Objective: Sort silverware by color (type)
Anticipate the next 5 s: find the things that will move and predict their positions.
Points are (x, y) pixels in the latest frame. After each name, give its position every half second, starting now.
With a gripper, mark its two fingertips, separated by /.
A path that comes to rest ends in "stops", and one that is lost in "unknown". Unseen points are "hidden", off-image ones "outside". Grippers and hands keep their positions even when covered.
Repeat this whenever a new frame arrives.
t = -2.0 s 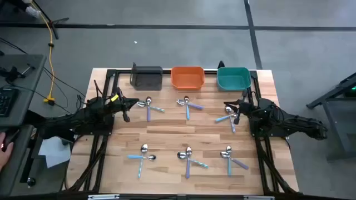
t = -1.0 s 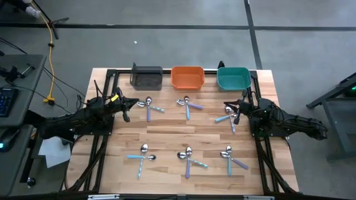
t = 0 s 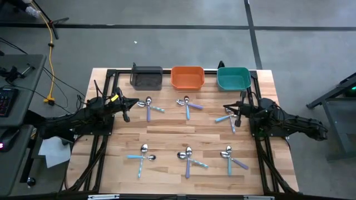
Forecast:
purple-handled spoon: (190, 104) (190, 104) (190, 104) (190, 104) (190, 104) (191, 104) (193, 104) (193, 86) (189, 77) stops
robot's right gripper: (223, 106)/(223, 106) (228, 99)/(228, 99) (210, 97)/(210, 97) (195, 105)/(195, 103) (190, 108)/(192, 103) (191, 106)/(192, 102) (192, 105)/(192, 105) (189, 86)/(189, 85) (188, 77)/(188, 77) stops

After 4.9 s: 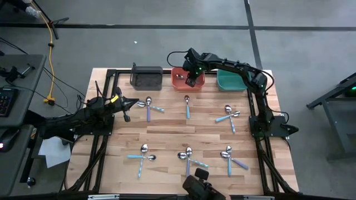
robot's left gripper: (139, 99)/(139, 100) (139, 99)/(139, 99) (139, 100)/(139, 100) (141, 100)/(141, 100) (141, 99)/(141, 99) (147, 97)/(147, 97) (159, 96)/(159, 96) (159, 101)/(159, 101) (160, 105)/(160, 105) (160, 105)/(160, 107) (158, 105)/(158, 109)
robot's right gripper: (189, 78)/(189, 76) (190, 76)/(190, 76) (200, 90)/(200, 90) (200, 101)/(200, 99) (198, 99)/(198, 98) (195, 86)/(195, 86) (188, 88)/(188, 88) (192, 98)/(192, 98) (197, 99)/(197, 99) stops

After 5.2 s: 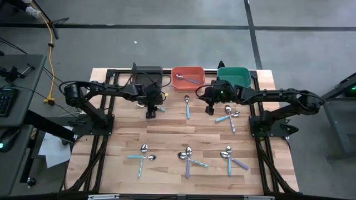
spoon with patterned teal handle: (150, 107) (150, 107) (149, 107) (148, 100) (148, 86) (148, 81) stops
robot's left gripper: (158, 104)/(158, 108) (157, 107)/(156, 111) (155, 109)/(155, 110) (153, 102)/(153, 103) (151, 79)/(151, 80) (152, 78)/(152, 78) (152, 81)/(152, 81) (154, 75)/(153, 77) (158, 86)/(158, 86) (162, 104)/(162, 104) (162, 106)/(162, 106)
robot's right gripper: (199, 98)/(199, 98) (198, 96)/(198, 96) (197, 96)/(197, 96) (197, 96)/(197, 96) (197, 96)/(197, 96) (197, 96)/(197, 96) (197, 96)/(197, 96) (197, 96)/(197, 96) (199, 97)/(199, 97) (212, 110)/(212, 109) (222, 118)/(222, 112)

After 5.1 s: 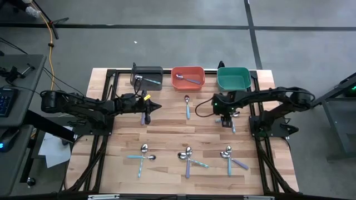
blue-handled spoon: (228, 117) (228, 117) (223, 108) (233, 76) (232, 78) (231, 81) (231, 81) (231, 81) hidden hidden hidden
robot's left gripper: (162, 106)/(162, 106) (162, 106)/(162, 106) (162, 106)/(162, 106) (161, 106)/(161, 106) (162, 106)/(162, 106) (162, 106)/(162, 106) (162, 107)/(162, 107) (162, 107)/(162, 107) (162, 107)/(162, 107) (162, 108)/(162, 108) (163, 115)/(163, 115)
robot's right gripper: (222, 120)/(222, 114) (222, 119)/(222, 117) (217, 108)/(217, 108) (227, 74)/(228, 73) (227, 77)/(227, 76) (227, 79)/(227, 79) (229, 78)/(230, 76) (225, 74)/(225, 73) (208, 79)/(208, 79) (191, 95)/(191, 95) (191, 115)/(191, 115)

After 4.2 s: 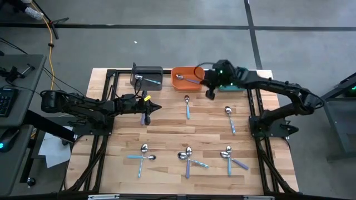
robot's left gripper: (162, 107)/(162, 107) (162, 111)/(162, 111) (164, 119)/(164, 119) stops
robot's right gripper: (200, 83)/(200, 83) (191, 104)/(191, 104) (194, 126)/(194, 126) (204, 148)/(204, 145) (198, 160)/(200, 154) (198, 162)/(200, 157) (198, 163)/(200, 158) (198, 162)/(200, 157) (198, 161)/(199, 157) (195, 164)/(197, 159) (197, 160)/(198, 157)

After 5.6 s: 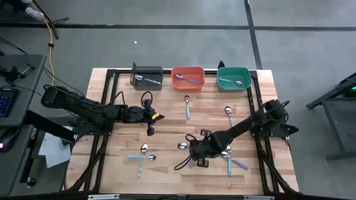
spoon with patterned teal handle: (194, 149) (189, 132) (185, 114) (185, 113) (185, 116) (184, 116) (182, 112) (161, 80) (150, 71) (149, 73) (149, 75)
robot's left gripper: (164, 117)/(164, 117) (165, 114)/(165, 114) (161, 108)/(161, 108) (165, 108)/(165, 112) (181, 113)/(181, 120) (184, 114)/(184, 118) (183, 110)/(183, 110) (159, 71)/(159, 71) (145, 62)/(145, 62) (148, 67)/(148, 67) (148, 69)/(149, 69)
robot's right gripper: (199, 150)/(199, 149) (193, 133)/(193, 133) (187, 116)/(187, 115) (182, 114)/(182, 113) (182, 118)/(182, 118) (182, 118)/(182, 118) (182, 116)/(182, 114) (185, 107)/(186, 105) stops

